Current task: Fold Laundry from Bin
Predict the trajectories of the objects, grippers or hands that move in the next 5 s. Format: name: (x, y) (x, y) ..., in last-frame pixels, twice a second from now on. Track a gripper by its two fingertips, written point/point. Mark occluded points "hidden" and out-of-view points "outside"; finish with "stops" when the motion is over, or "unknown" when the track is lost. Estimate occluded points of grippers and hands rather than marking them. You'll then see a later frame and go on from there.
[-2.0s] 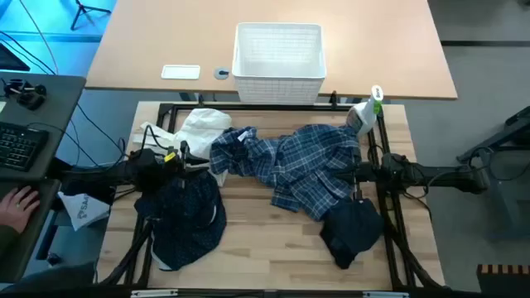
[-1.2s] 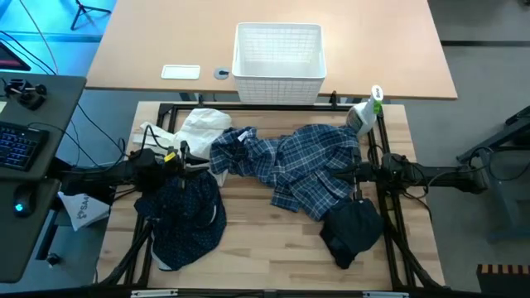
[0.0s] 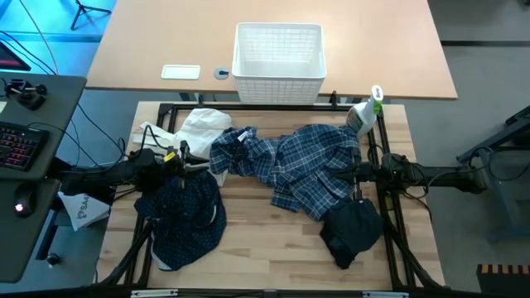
blue plaid shirt: (294, 166) (294, 166) (294, 166) (294, 166) (294, 166) (295, 156) (297, 147) (298, 137) (306, 131) (313, 125) (304, 120)
robot's left gripper: (209, 162)/(209, 168) (204, 151)/(204, 156) (195, 133)/(195, 135) (199, 135)/(198, 137) (200, 144)/(201, 148) (208, 142)/(210, 147) (216, 110)/(219, 116) (216, 99)/(220, 110) (241, 117)/(243, 131) (269, 98)/(271, 110) (220, 47)/(220, 47)
robot's right gripper: (330, 174)/(330, 174) (330, 169)/(330, 169) (354, 142)/(354, 142) (315, 132)/(315, 132) (256, 137)/(261, 132) (260, 153)/(260, 152) (279, 100)/(279, 100) (327, 63)/(327, 62) (351, 41)/(351, 41) (356, 40)/(356, 40) (322, 52)/(322, 52)

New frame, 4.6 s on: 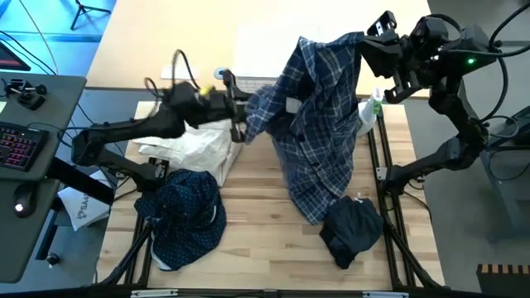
blue plaid shirt: (315, 124) (302, 119) (288, 113) (283, 126) (259, 117) (254, 129) (261, 131) (277, 110) (300, 99) (307, 88) (325, 97)
robot's left gripper: (265, 95)/(266, 100) (217, 39)/(217, 39) (243, 17)/(243, 17) (257, 12)/(257, 12) (238, 31)/(238, 31) (242, 68)/(242, 68) (251, 83)/(251, 83) (229, 66)/(230, 76) (240, 102)/(241, 109) (286, 132)/(286, 139) (296, 121)/(293, 136)
robot's right gripper: (357, 40)/(357, 40) (310, 58)/(310, 58) (355, 92)/(355, 92) (254, 119)/(252, 115) (314, 131)/(293, 120) (287, 83)/(288, 68) (263, 97)/(261, 87) (303, 42)/(303, 42) (332, 19)/(332, 19) outside outside

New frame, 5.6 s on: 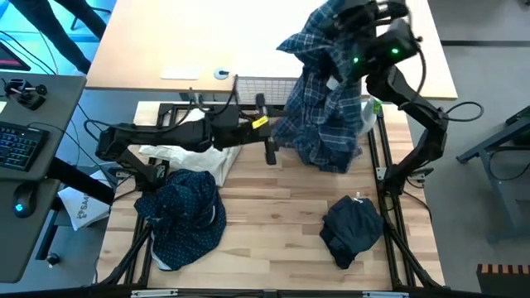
blue plaid shirt: (321, 93) (308, 128) (302, 117) (298, 111) (298, 114) (295, 118) (321, 129) (335, 154) (328, 167) (324, 170) (324, 169)
robot's left gripper: (295, 111)/(299, 130) (238, 90)/(245, 107) (201, 76)/(211, 91) (249, 126)/(254, 140) (278, 131)/(285, 140) (289, 112)/(291, 115) (237, 113)/(237, 113) (230, 85)/(230, 85) (234, 118)/(234, 118) (280, 148)/(282, 153) (310, 158)/(315, 163)
robot's right gripper: outside (276, 115)/(276, 115) (327, 2)/(327, 2) (316, 21)/(316, 21) (309, 32)/(309, 32) (311, 46)/(311, 46) (353, 55)/(353, 55) (332, 27)/(332, 27) (318, 87)/(318, 87) (309, 82)/(309, 82) (303, 87)/(303, 87)

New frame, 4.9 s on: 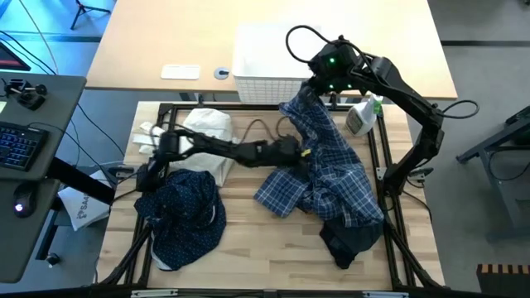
blue plaid shirt: (324, 169) (324, 168) (300, 143) (260, 105) (268, 130) (274, 175) (276, 188) stops
robot's left gripper: (304, 154)/(310, 160) (301, 145)/(301, 145) (239, 59)/(239, 59) (157, 35)/(157, 35) (178, 24)/(178, 24) (253, 80)/(253, 80) (252, 119)/(253, 120) (243, 126)/(246, 134) (258, 120)/(262, 125) (251, 129)/(253, 134) (251, 119)/(253, 123)
robot's right gripper: (303, 85)/(303, 85) (322, 84)/(322, 84) (329, 60)/(329, 60) (380, 126)/(380, 126) (359, 26)/(359, 26) (322, 90)/(322, 90) (315, 128)/(315, 128) (310, 165)/(313, 161) (287, 136)/(290, 128) (288, 139)/(287, 135) (289, 105)/(289, 105)

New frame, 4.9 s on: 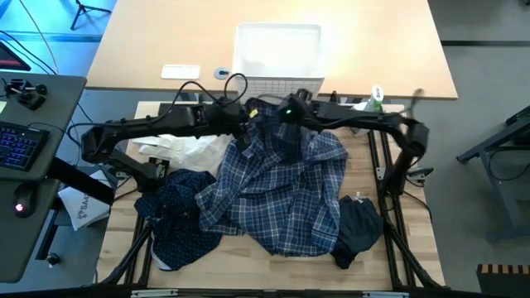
robot's left gripper: (249, 121)/(251, 125) (267, 107)/(269, 116) (271, 112)/(272, 125) (275, 117)/(275, 118) (269, 95)/(269, 95) (271, 101)/(271, 101) (267, 100)/(267, 100) (267, 100)/(267, 100) (267, 100)/(267, 100) (240, 76)/(240, 76) (248, 154)/(250, 158)
robot's right gripper: (288, 111)/(288, 111) (289, 109)/(289, 109) (286, 123)/(286, 123) (290, 130)/(290, 130) (284, 122)/(290, 107) (282, 111)/(283, 109) (282, 104)/(284, 102) (300, 125)/(299, 111) (285, 115)/(286, 111) (300, 85)/(301, 85) (297, 161)/(299, 158)

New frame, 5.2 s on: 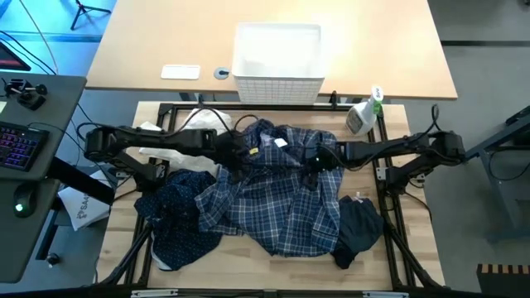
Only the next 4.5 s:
robot's left gripper: (245, 165)/(246, 171) (259, 145)/(261, 154) (266, 148)/(266, 151) (258, 133)/(258, 133) (254, 138)/(254, 138) (249, 142)/(249, 142) (240, 136)/(240, 136) (252, 144)/(252, 144) (248, 136)/(248, 136) (236, 110)/(236, 110)
robot's right gripper: (298, 172)/(300, 164) (284, 157)/(287, 144) (287, 164)/(289, 151) (289, 148)/(288, 134) (282, 131)/(282, 121) (283, 140)/(285, 138) (307, 114)/(307, 114) (291, 150)/(287, 140) (288, 135)/(288, 134) (324, 104)/(324, 104)

